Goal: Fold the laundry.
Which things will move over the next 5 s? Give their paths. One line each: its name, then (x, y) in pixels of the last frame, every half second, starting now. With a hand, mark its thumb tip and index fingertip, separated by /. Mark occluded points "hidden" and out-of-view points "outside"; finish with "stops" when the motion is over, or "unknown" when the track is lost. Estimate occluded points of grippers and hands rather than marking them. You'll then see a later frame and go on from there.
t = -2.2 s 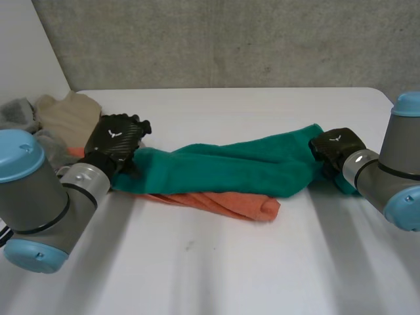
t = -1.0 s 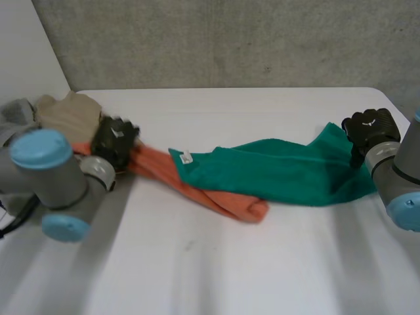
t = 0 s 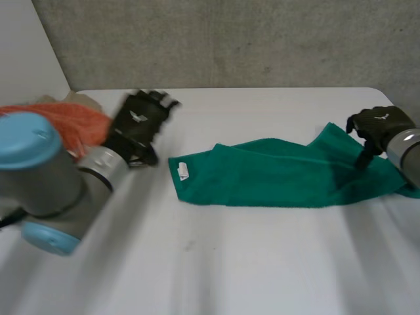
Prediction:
green towel: (294, 173) (294, 173) (299, 174) (257, 188) (240, 185) (245, 173) (262, 117) (246, 88) (239, 144) (245, 155) (249, 152)
left robot hand: (154, 162)/(178, 104) (198, 207)/(220, 173) (177, 169)/(187, 150) (112, 214)/(139, 176) (154, 198)/(180, 153) (175, 182)/(194, 143) (169, 173)/(179, 150) outside (144, 164)/(157, 133) (152, 181)/(173, 146) (172, 167)/(191, 145)
right robot hand: (360, 165)/(348, 131) (376, 175)/(364, 141) (388, 179)/(375, 141) (370, 202)/(348, 169) (348, 163)/(333, 145) (347, 118)/(338, 108) (364, 85)/(358, 74) outside (348, 144)/(339, 133) (346, 170)/(337, 157) (350, 172)/(341, 161)

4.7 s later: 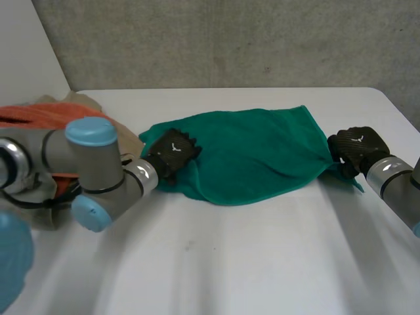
green towel: (245, 155) (251, 150) (259, 199) (255, 150) (253, 100) (257, 167) (254, 187) (249, 169) (252, 170) (256, 172) (277, 176)
left robot hand: (173, 182)/(199, 152) (171, 157)/(185, 140) (141, 209)/(156, 192) (146, 120)/(154, 100) (141, 86)/(149, 61) (137, 199)/(150, 179) (140, 180)/(152, 165) (155, 145)/(162, 128) (150, 169)/(160, 143) (146, 193)/(158, 159) (145, 196)/(160, 161)
right robot hand: (345, 172)/(335, 159) (354, 173)/(345, 161) (382, 207)/(370, 200) (370, 120)/(362, 104) (372, 82)/(365, 66) (389, 184)/(379, 173) (366, 182)/(354, 174) (337, 143)/(330, 127) (358, 160)/(350, 145) (379, 176)/(369, 163) (411, 184)/(403, 170)

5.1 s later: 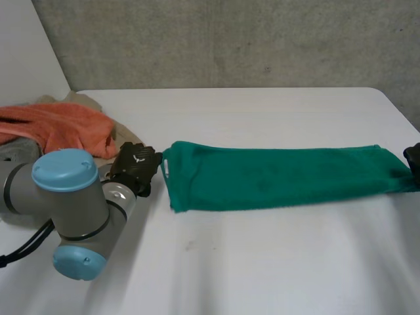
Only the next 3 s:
green towel: (283, 177) (287, 180) (240, 180) (229, 179) (219, 180) (215, 183) (211, 184)
left robot hand: (146, 194)/(161, 159) (138, 186)/(153, 141) (151, 184)/(167, 134) (154, 177)/(170, 124) (162, 175)/(176, 120) (186, 194)/(196, 145) (185, 185)/(200, 131)
right robot hand: (419, 184)/(412, 170) (376, 136)/(367, 121) (202, 174)/(199, 150) (197, 181)/(190, 163) (199, 188)/(189, 171) (226, 195)/(216, 155) (250, 189)/(241, 136)

